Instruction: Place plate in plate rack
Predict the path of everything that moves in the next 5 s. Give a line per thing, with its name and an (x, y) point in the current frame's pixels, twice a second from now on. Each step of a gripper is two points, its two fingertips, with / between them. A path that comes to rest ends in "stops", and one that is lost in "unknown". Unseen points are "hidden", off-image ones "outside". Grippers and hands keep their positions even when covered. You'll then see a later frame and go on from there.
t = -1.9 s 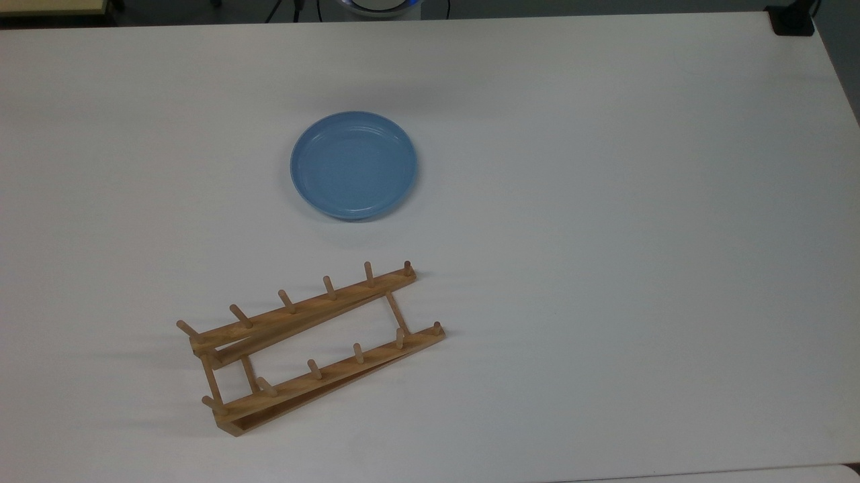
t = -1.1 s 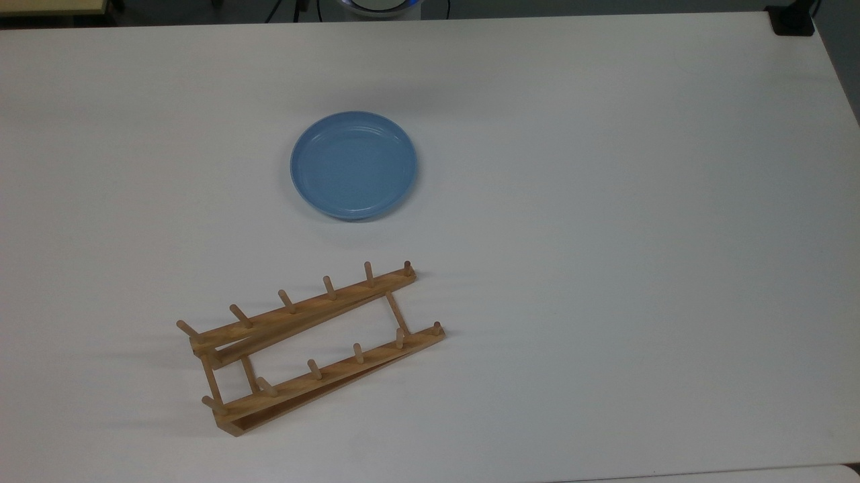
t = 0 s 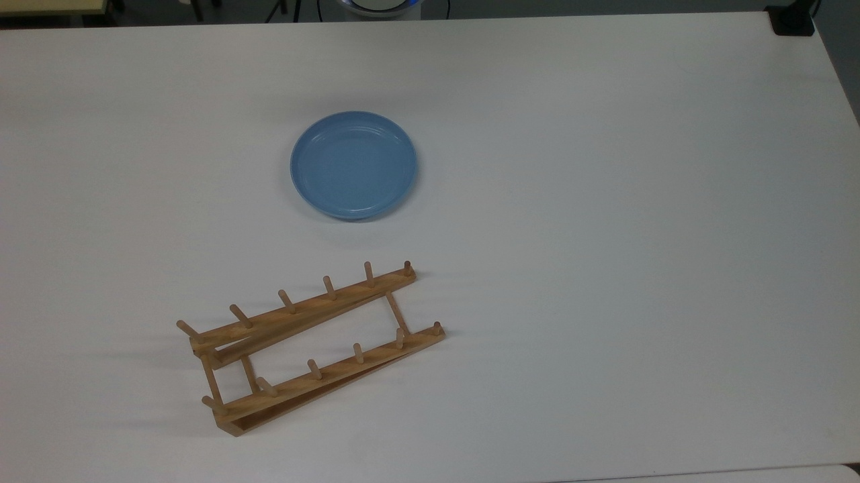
blue plate: (353, 165) (353, 165) (353, 165) (353, 165) (353, 165) (353, 165) (361, 191) (364, 196) (368, 201) (363, 191) (354, 185)
gripper: (205, 18)/(281, 13) (215, 82)/(282, 78) (237, 141)/(297, 140) (247, 178)/(306, 178) (261, 196)/(318, 196) (273, 199)/(322, 201) (295, 204)/(306, 205) (299, 205)/(307, 206) (303, 198)/(307, 198) (295, 181)/(298, 181) (271, 157)/(276, 158)

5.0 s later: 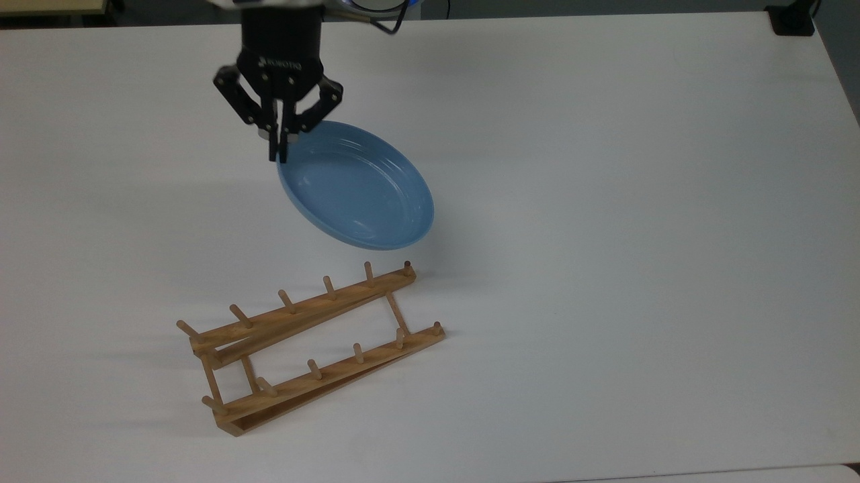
blue plate: (355, 185) (337, 186) (240, 193) (158, 207) (149, 246) (169, 278) (159, 295) (164, 316) (196, 337) (210, 347) (211, 349)
gripper: (273, 159)/(278, 159) (243, 143)/(248, 144) (158, 124)/(163, 126) (85, 114)/(90, 117) (84, 149)/(88, 153) (119, 191)/(122, 195) (125, 203)/(129, 207) (125, 223)/(128, 227) (155, 249)/(158, 253) (171, 268)/(175, 272) (151, 242)/(191, 289)

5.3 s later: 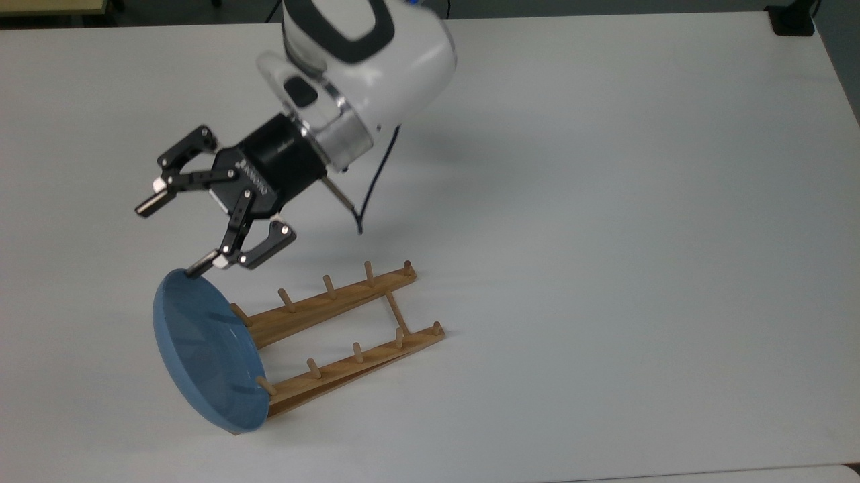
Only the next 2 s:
gripper: (139, 218)/(183, 276) (192, 159)/(236, 220) (272, 75)/(311, 127) (282, 15)/(331, 57) (255, 27)/(329, 46)

